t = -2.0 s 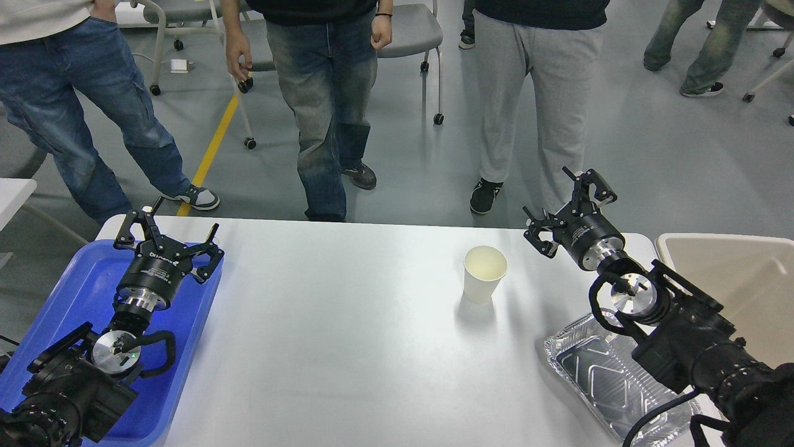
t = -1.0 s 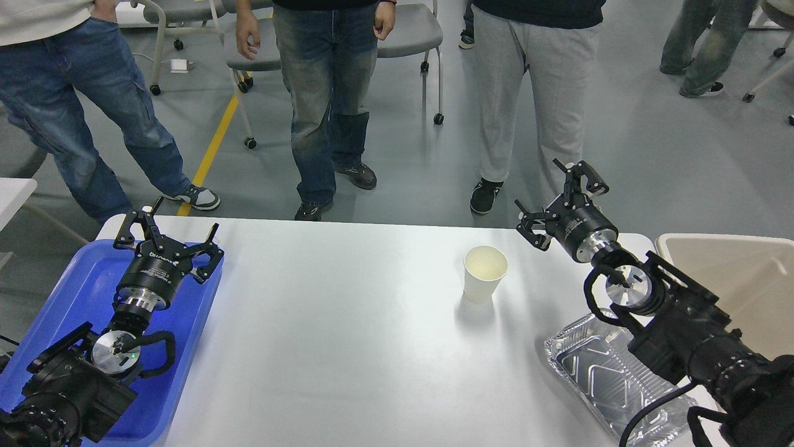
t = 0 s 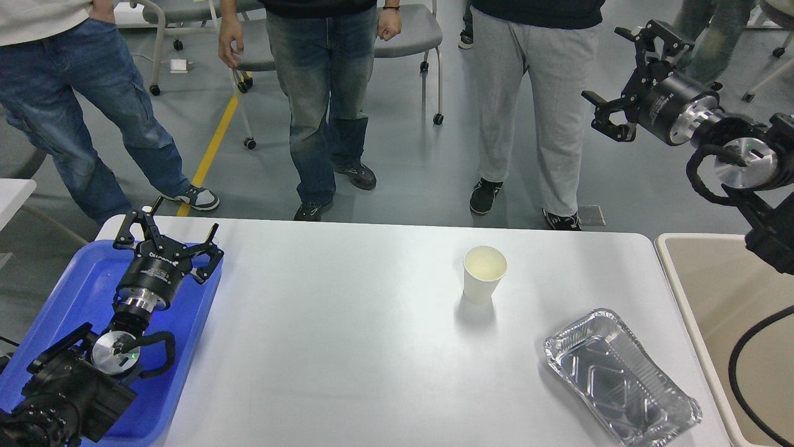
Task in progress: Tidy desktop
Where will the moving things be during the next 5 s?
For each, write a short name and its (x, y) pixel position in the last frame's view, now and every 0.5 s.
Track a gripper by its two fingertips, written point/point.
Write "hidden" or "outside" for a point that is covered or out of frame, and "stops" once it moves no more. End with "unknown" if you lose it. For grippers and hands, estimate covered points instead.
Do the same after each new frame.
robot's right gripper: (629, 23)/(594, 82) (576, 23)/(561, 88) (492, 93)/(510, 143) (450, 173)/(490, 194) (453, 218)/(498, 220) (464, 236)/(508, 230) (466, 245)/(510, 237) (467, 245)/(511, 238) (468, 247)/(512, 240) (477, 250)/(521, 244) (490, 254)/(531, 250)

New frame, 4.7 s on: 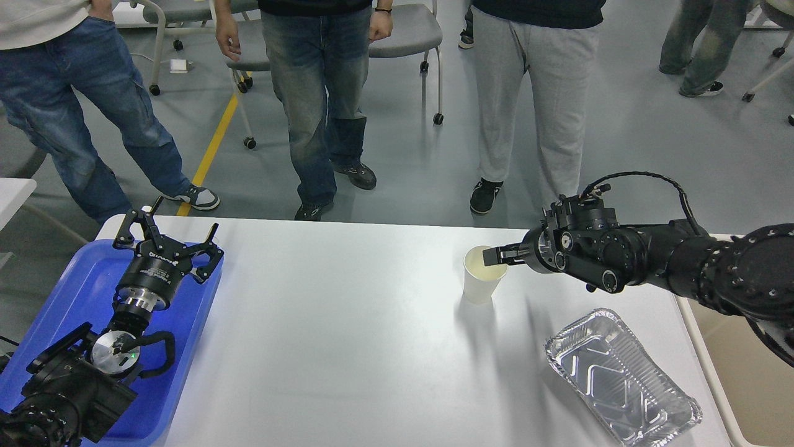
white paper cup: (484, 274) (486, 275) (490, 272) (505, 241) (538, 182) (607, 164) (694, 175) (781, 185) (792, 244) (792, 298) (778, 336)
robot's right gripper: (485, 251)/(528, 246) (491, 257)/(520, 255) (500, 262)/(500, 262) (505, 233)/(505, 233) (543, 165)/(543, 165) (616, 105)/(616, 105) (782, 110)/(782, 110) outside outside outside outside

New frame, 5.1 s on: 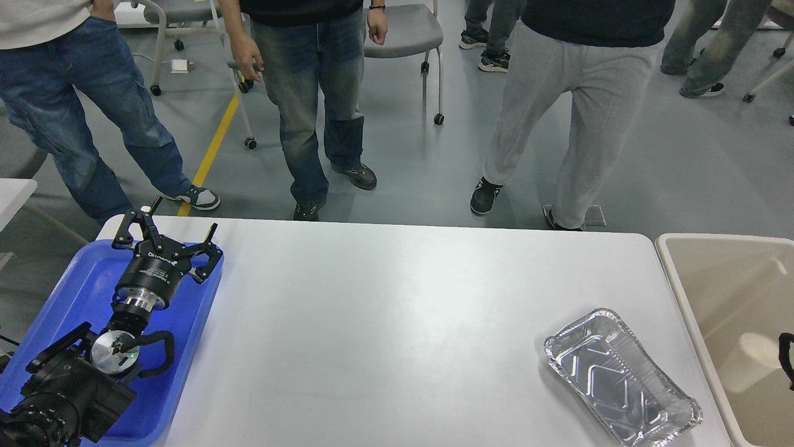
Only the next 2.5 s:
robot's right gripper: outside outside (757, 228)/(722, 267) (624, 124)/(583, 165) (528, 132)/(486, 170) unknown

